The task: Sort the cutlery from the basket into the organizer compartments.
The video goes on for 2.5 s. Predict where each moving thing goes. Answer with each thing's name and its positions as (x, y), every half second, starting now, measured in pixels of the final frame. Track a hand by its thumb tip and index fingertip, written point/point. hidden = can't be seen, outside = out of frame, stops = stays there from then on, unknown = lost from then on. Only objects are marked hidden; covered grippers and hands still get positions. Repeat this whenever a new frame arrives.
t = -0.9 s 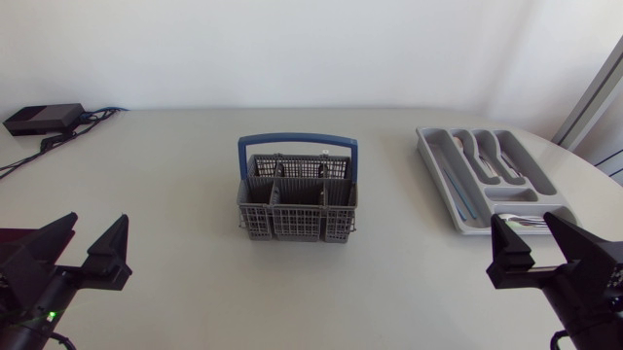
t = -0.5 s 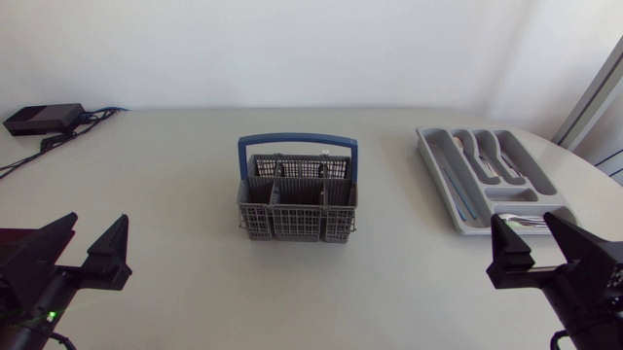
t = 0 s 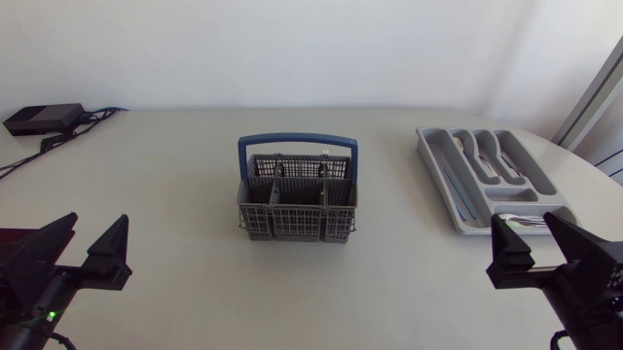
gray cutlery basket with blue handle: (298, 193) (298, 193) (298, 193) (301, 195) (306, 199) (310, 202)
metal spoon: (528, 220) (528, 220) (530, 219) (457, 145) hidden hidden
hand on the left: outside outside (424, 129)/(410, 110) (377, 139)/(356, 136) (347, 149)/(324, 155) (349, 154)/(328, 158)
hand on the right: outside (539, 225)/(519, 207) (537, 229)/(519, 209) (457, 150)/(447, 136) (427, 115)/(422, 106) (456, 142)/(453, 133)

